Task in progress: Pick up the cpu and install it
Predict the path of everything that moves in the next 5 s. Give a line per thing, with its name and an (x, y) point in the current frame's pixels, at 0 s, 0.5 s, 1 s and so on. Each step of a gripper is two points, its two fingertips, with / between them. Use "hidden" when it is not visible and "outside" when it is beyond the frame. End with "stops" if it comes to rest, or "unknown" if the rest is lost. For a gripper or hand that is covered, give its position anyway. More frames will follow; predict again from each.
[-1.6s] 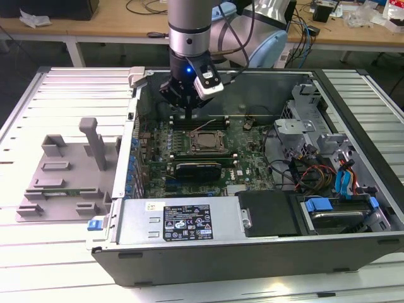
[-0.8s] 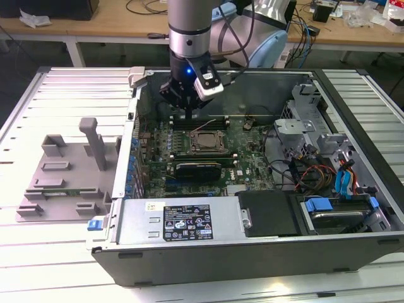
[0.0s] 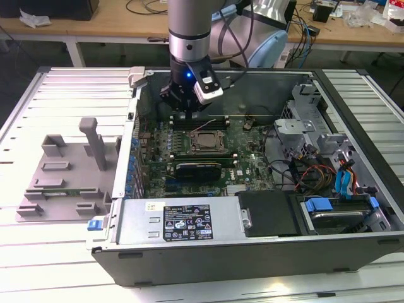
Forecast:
gripper: (189, 123)/(188, 123) (189, 125)/(188, 125) (189, 127)/(188, 127) (189, 131)/(189, 131) (189, 132)/(189, 132) (195, 132)/(195, 132) (206, 132)/(206, 132) (211, 131)/(211, 131) (211, 129)/(211, 129) stops

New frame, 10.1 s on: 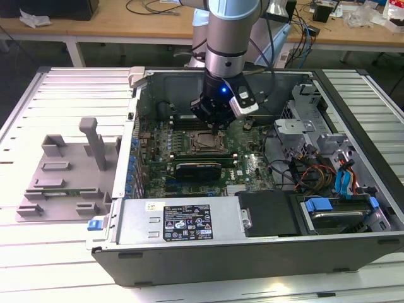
gripper: (214, 134)/(214, 134) (215, 130)/(215, 130) (216, 124)/(216, 124) (216, 122)/(216, 122) (216, 122)/(216, 122) (216, 122)/(216, 122) (216, 123)/(216, 123) (215, 124)/(215, 124) (214, 128)/(213, 128) (213, 133)/(212, 133) (213, 136)/(213, 136)

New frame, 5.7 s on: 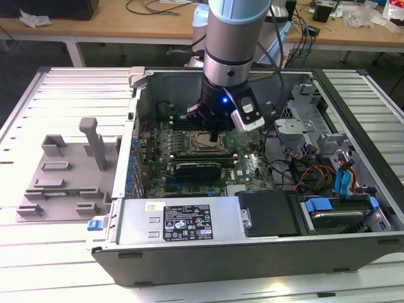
gripper: (213, 140)/(213, 140) (213, 143)/(213, 143) (213, 146)/(212, 146) (203, 150)/(202, 150) (200, 153)/(200, 153) (200, 154)/(200, 154) (200, 155)/(200, 155) (195, 153)/(195, 153) (189, 152)/(189, 152) stops

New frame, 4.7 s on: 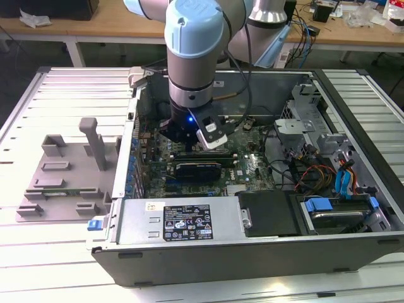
gripper: (189, 150)/(189, 150) (189, 149)/(189, 149) (191, 135)/(190, 135) (203, 138)/(203, 138) (202, 144)/(202, 144) (199, 147)/(198, 147) (195, 149)/(195, 149) (192, 152)/(191, 152) (190, 151)/(190, 151) (189, 150)/(188, 150) (196, 147)/(195, 147)

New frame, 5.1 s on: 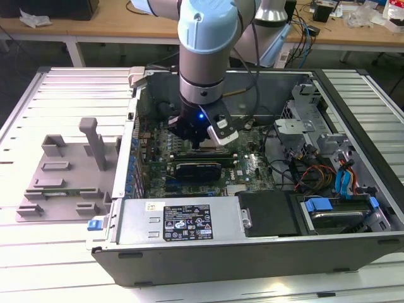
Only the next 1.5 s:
gripper: (196, 147)/(196, 147) (201, 149)/(200, 149) (204, 153)/(204, 153) (205, 150)/(205, 150)

